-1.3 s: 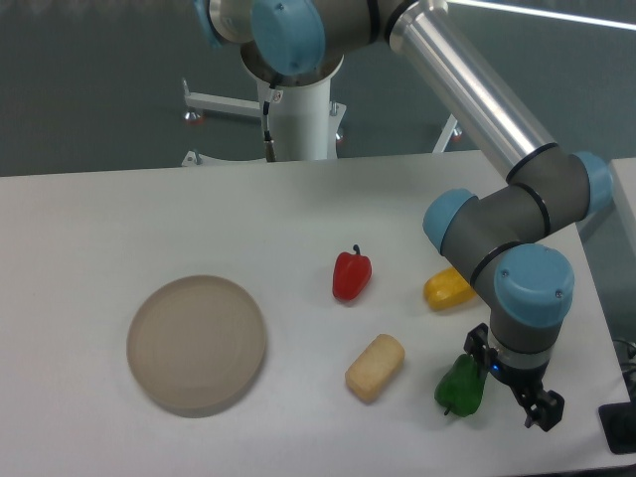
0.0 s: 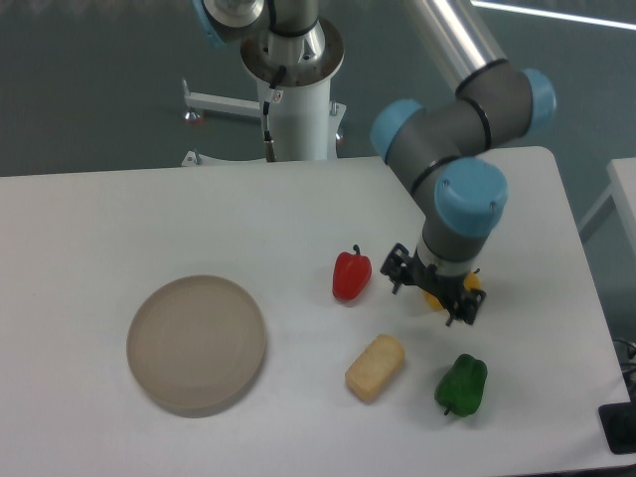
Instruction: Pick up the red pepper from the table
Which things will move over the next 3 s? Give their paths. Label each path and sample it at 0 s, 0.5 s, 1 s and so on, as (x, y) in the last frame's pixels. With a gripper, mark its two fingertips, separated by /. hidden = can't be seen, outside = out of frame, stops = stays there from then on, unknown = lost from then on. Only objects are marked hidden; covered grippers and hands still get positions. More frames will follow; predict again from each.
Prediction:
red pepper: (351, 275) (351, 275) (351, 275) (353, 276) (362, 279) (389, 282) (415, 283)
gripper: (448, 320)/(400, 289) (409, 277)/(360, 255) (389, 270)/(344, 248) (379, 277)/(335, 254) (365, 277)/(346, 266) (400, 284)/(380, 273) (449, 280)/(426, 271)

